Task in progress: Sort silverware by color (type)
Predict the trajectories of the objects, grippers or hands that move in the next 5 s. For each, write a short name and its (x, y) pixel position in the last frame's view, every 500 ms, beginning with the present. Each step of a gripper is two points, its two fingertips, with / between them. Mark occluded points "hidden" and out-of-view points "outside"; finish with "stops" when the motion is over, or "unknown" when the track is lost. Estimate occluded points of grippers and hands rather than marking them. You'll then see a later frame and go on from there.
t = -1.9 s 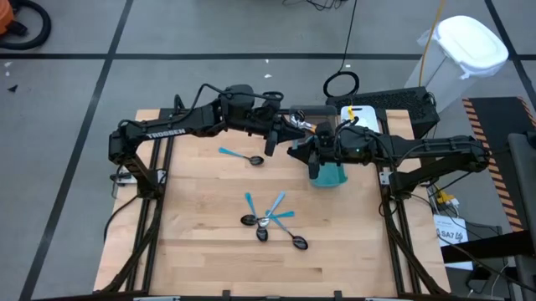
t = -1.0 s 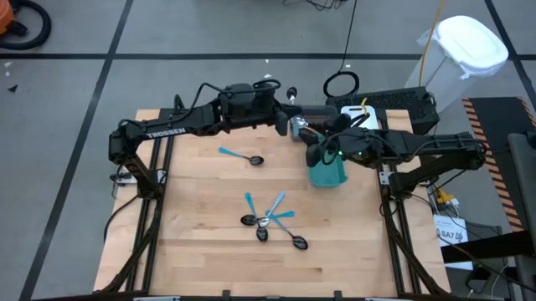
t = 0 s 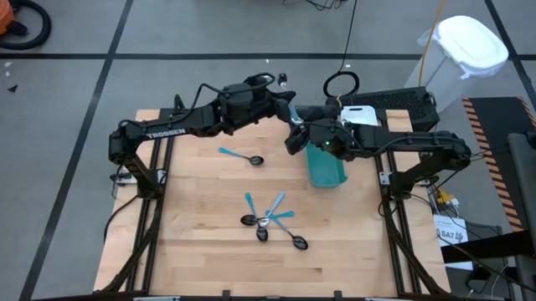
silver spoon with light blue handle: (289, 99) (288, 99) (288, 101) (289, 104) (302, 103) (332, 100) (347, 106) (351, 115) (352, 125) (352, 130) (353, 132)
robot's left gripper: (294, 92)/(294, 92) (293, 93)/(294, 93) (292, 94)/(294, 94) (295, 100)/(296, 100) (275, 106)/(284, 112) (254, 120)/(261, 131) (255, 123)/(261, 133) (256, 131)/(262, 142) (258, 135)/(264, 146) (261, 136)/(268, 147) (263, 135)/(269, 146)
robot's right gripper: (289, 121)/(298, 114) (292, 117)/(296, 115) (291, 117)/(300, 110) (293, 118)/(295, 116) (295, 119)/(298, 117) (330, 113)/(333, 112) (352, 123)/(356, 122) (353, 135)/(356, 134) (353, 143)/(356, 143) (358, 142)/(361, 142) (359, 141)/(362, 140)

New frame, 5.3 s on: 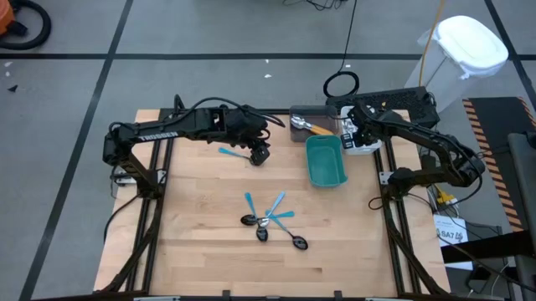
robot's left gripper: (263, 135)/(269, 145) (266, 134)/(272, 144) (267, 133)/(273, 143) (265, 134)/(271, 144) (259, 141)/(264, 152) (255, 155)/(260, 167) (251, 181)/(254, 193) (253, 199)/(255, 210) (258, 215)/(258, 227) (254, 184)/(253, 193) (248, 145)/(247, 156)
robot's right gripper: (358, 141)/(361, 141) (356, 144)/(360, 143) (356, 144)/(360, 143) (354, 142)/(362, 140) (351, 140)/(359, 139) (339, 158)/(346, 157) (334, 173)/(341, 171) (328, 178)/(334, 175) (325, 195)/(330, 191) stops

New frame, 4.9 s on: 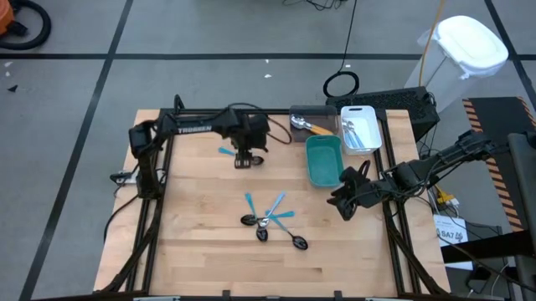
black spoon with teal handle: (242, 156) (242, 156) (242, 156) (242, 156) (243, 161) (261, 154) (290, 139) (310, 142) (323, 138) (326, 136) (329, 138)
robot's left gripper: (248, 147)/(248, 158) (250, 147)/(248, 158) (245, 153)/(244, 161) (249, 160)/(247, 167) (247, 164)/(247, 165) (269, 156)/(269, 156) (297, 132)/(297, 132) (315, 133)/(315, 133) (322, 128)/(323, 128) (328, 125)/(328, 126) (328, 128)/(328, 128)
robot's right gripper: (327, 201)/(331, 195) (327, 193)/(331, 187) (328, 193)/(333, 187) (328, 193)/(332, 187) (328, 198)/(332, 192) (326, 199)/(330, 194) (322, 185)/(326, 182) (319, 164)/(324, 159) (318, 164)/(325, 156) (319, 158)/(325, 152) (322, 157)/(322, 157)

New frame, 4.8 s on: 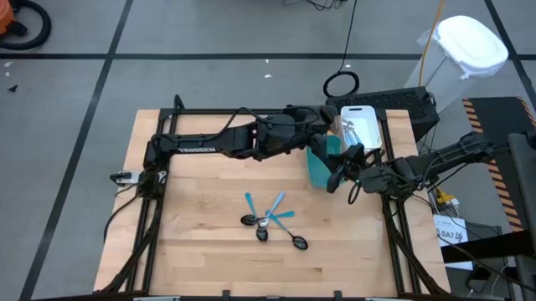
black spoon with teal handle: (327, 136) (333, 142) (338, 147) (341, 152) (338, 155) (333, 153) (328, 151) (325, 151) stops
robot's left gripper: (328, 126)/(328, 126) (320, 133)/(326, 136) (317, 150)/(323, 156) (315, 162)/(321, 169) (309, 166)/(314, 174) (308, 159)/(313, 166) (310, 145)/(314, 151) (314, 118)/(320, 125) (314, 129)/(316, 133) (321, 134)/(323, 140) (325, 135)/(325, 135)
robot's right gripper: (320, 156)/(322, 155) (327, 159)/(327, 159) (343, 171)/(343, 171) (338, 179)/(338, 179) (333, 179)/(334, 179) (323, 181)/(323, 181) (320, 178)/(320, 178) (319, 180)/(319, 180) stops

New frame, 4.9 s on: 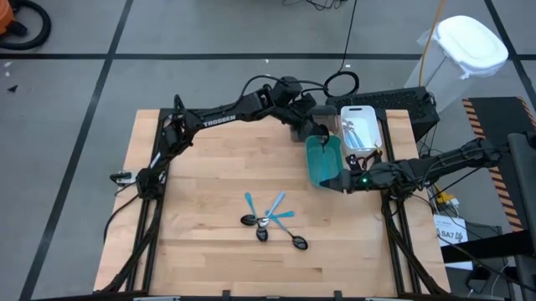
black spoon with teal handle: (323, 154) (323, 155) (318, 148) (308, 140) (306, 133) (310, 131) stops
robot's left gripper: (325, 134)/(325, 135) (325, 136)/(325, 136) (317, 126)/(317, 126) (304, 125)/(304, 125) (287, 108)/(287, 108) (286, 106)/(287, 106) (286, 105)/(287, 105) (287, 106)/(288, 106) (287, 107)/(288, 107) (287, 108)/(288, 108) (288, 113)/(293, 114)
robot's right gripper: (320, 183)/(320, 183) (320, 183)/(321, 184) (321, 183)/(324, 184) (323, 183)/(326, 183) (326, 160)/(331, 149) (316, 152)/(326, 137) (319, 147)/(329, 134) (318, 147)/(326, 135) (316, 147)/(322, 139) stops

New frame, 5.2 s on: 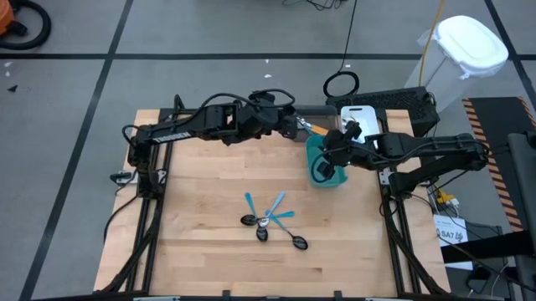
black spoon with teal handle: (312, 130) (319, 128) (324, 150) (325, 162) (321, 162) stops
robot's left gripper: (282, 114)/(292, 116) (262, 98)/(274, 104) (258, 91)/(268, 100) (256, 87)/(266, 96) (256, 87)/(266, 96) (257, 88)/(266, 97) (256, 89)/(266, 98) (256, 89)/(265, 98) (254, 96)/(263, 105) (253, 133)/(259, 145) (256, 174)/(258, 187)
robot's right gripper: (319, 147)/(322, 142) (331, 153)/(335, 150) (339, 175)/(343, 172) (343, 184)/(346, 182) (339, 182)/(342, 180) (336, 179)/(340, 177) (333, 179)/(338, 176) (331, 177)/(338, 173) (323, 157)/(333, 151) (330, 158)/(338, 151) (331, 175)/(337, 166)

